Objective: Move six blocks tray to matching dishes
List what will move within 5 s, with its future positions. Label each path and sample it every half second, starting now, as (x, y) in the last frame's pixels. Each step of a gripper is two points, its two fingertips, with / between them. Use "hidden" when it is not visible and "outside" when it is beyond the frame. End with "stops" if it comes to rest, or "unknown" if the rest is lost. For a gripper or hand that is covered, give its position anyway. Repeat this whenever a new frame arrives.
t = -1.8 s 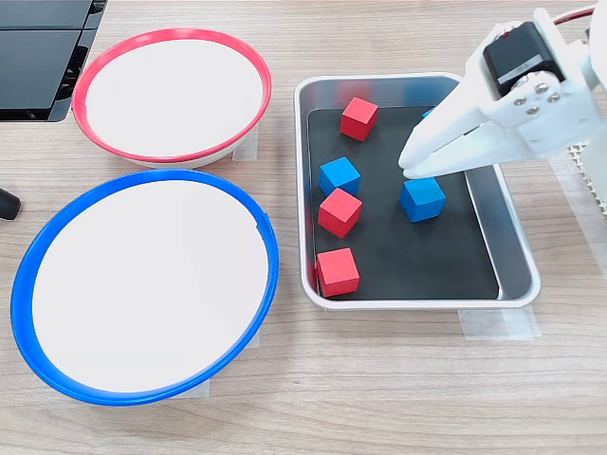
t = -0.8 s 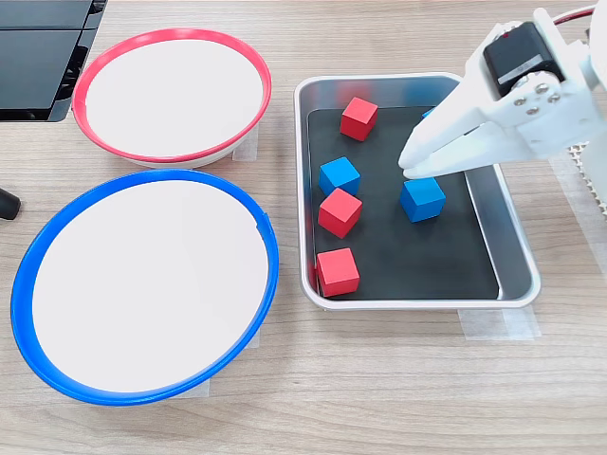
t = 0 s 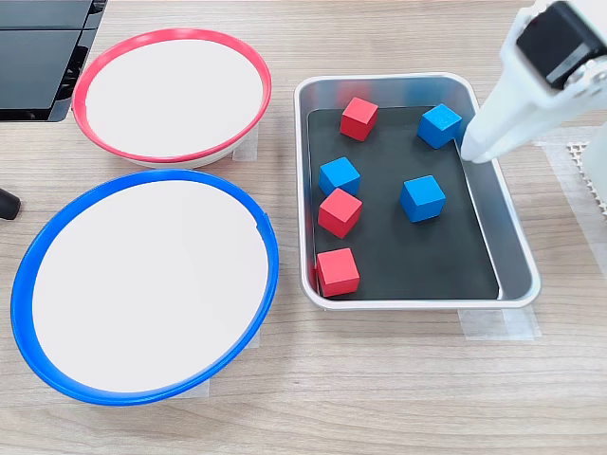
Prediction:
blue block: (422, 198) (422, 198) (442, 196) (350, 233) (257, 270) (165, 307) (165, 307) (161, 308) (152, 310) (145, 312) (145, 312)
blue block: (340, 177) (340, 177) (340, 177) (340, 177) (340, 177) (340, 177) (358, 177) (332, 194) (238, 238) (163, 272) (163, 272)
gripper: (473, 157)/(471, 157) (447, 164)/(407, 171) (440, 187)/(428, 191) (239, 141)/(217, 141) (262, 168)/(255, 170) (375, 130)/(342, 148) (355, 162)/(327, 180) (384, 124)/(373, 133) (211, 201)/(190, 207) (316, 168)/(314, 169) (364, 157)/(335, 191)

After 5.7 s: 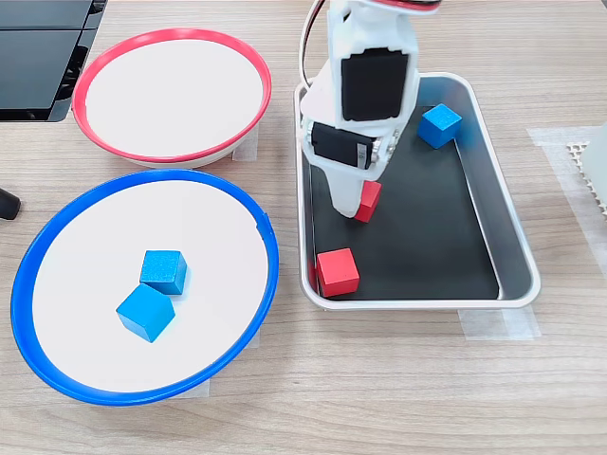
red block: (361, 199) (283, 156) (204, 114) (166, 111) (166, 111) (166, 111) (165, 111) (161, 113) stops
red block: hidden hidden (358, 118) (358, 118) (358, 118) (350, 116) (298, 110) (216, 123) (183, 128) stops
gripper: (363, 196)/(355, 209) (313, 62)/(302, 70) (211, 75)/(182, 82) (338, 52)/(333, 57) (368, 96)/(351, 121) (362, 115)/(355, 127) (275, 78)/(262, 84) (214, 47)/(177, 51) (358, 65)/(358, 66) (473, 90)/(464, 104) (451, 100)/(431, 119)

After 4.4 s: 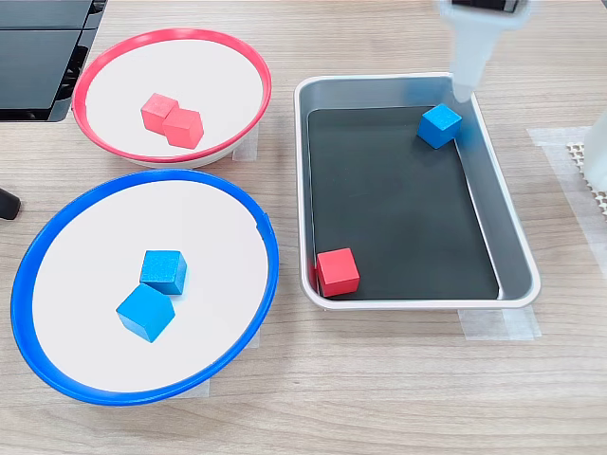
blue block: (145, 312) (145, 312) (145, 312) (145, 312) (145, 312) (131, 327) stops
blue block: (163, 272) (163, 272) (163, 272) (163, 272) (163, 272) (145, 275) stops
blue block: (439, 126) (439, 126) (437, 128) (386, 146) (199, 195) (182, 302) stops
red block: (338, 272) (338, 272) (338, 272) (338, 272) (338, 272) (338, 272) (338, 272) (345, 270) (353, 269) (360, 267) (394, 170)
gripper: (467, 83)/(463, 93) (450, 98)/(430, 117) (444, 113)/(427, 131) (395, 129)/(387, 137) (201, 191)/(182, 199) (322, 150)/(321, 151) (409, 220)/(382, 240) (361, 245)/(320, 264) (367, 246)/(328, 265) (372, 255)/(344, 272) (433, 202)/(424, 214)

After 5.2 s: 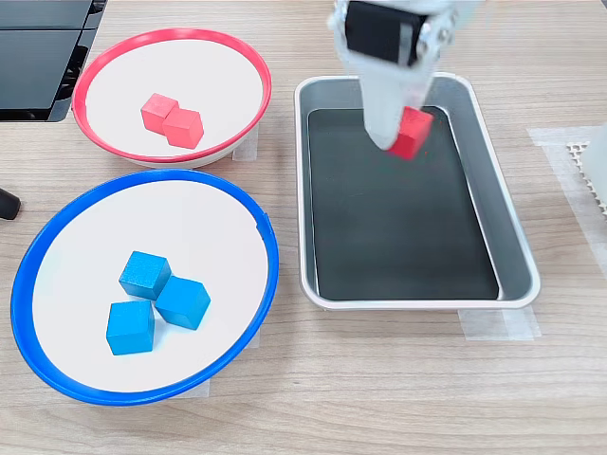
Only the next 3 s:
red block: (407, 132) (201, 63) (187, 101) stops
gripper: (399, 122)/(390, 133) (208, 54)/(189, 59) (243, 17)/(241, 17) (386, 122)/(386, 122) (404, 141)/(404, 141) (404, 140)/(404, 140) unknown

